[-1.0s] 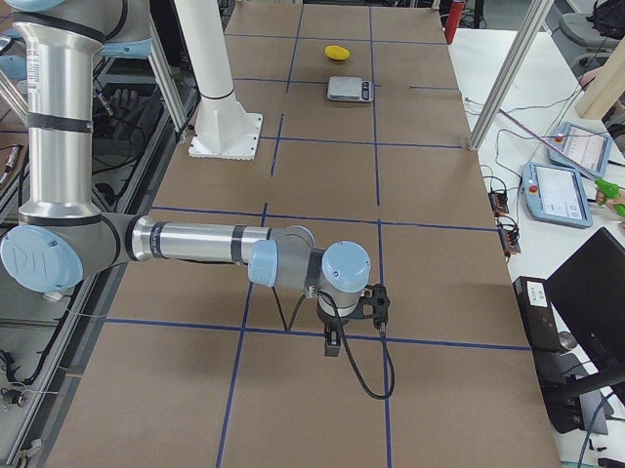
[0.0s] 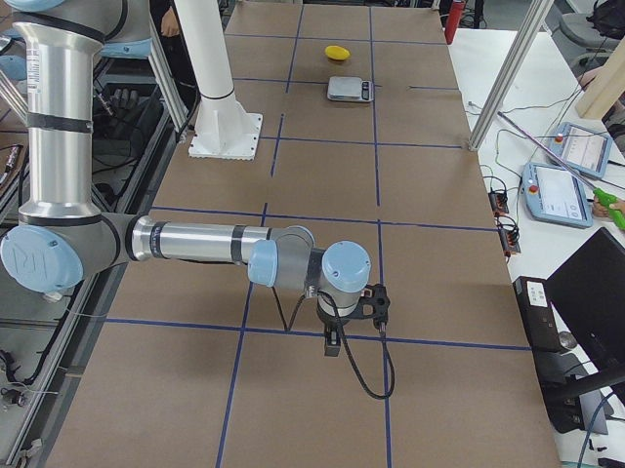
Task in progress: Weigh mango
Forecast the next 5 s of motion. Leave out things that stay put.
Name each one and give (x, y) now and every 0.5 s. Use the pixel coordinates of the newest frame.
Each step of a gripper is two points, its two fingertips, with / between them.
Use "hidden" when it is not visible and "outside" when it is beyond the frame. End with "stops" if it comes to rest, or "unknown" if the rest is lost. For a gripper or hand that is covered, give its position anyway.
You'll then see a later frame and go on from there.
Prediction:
yellow mango: (337, 53) (337, 53) (337, 53) (337, 53) (337, 53) (337, 53) (338, 53) (344, 61) (350, 69) (354, 75) (352, 77)
right gripper: outside outside outside outside (336, 54)/(337, 47) (335, 56)/(336, 49) (335, 59)/(336, 52) (343, 67)/(343, 60) (350, 75)/(350, 68) (355, 82)/(355, 74) (353, 84)/(353, 76)

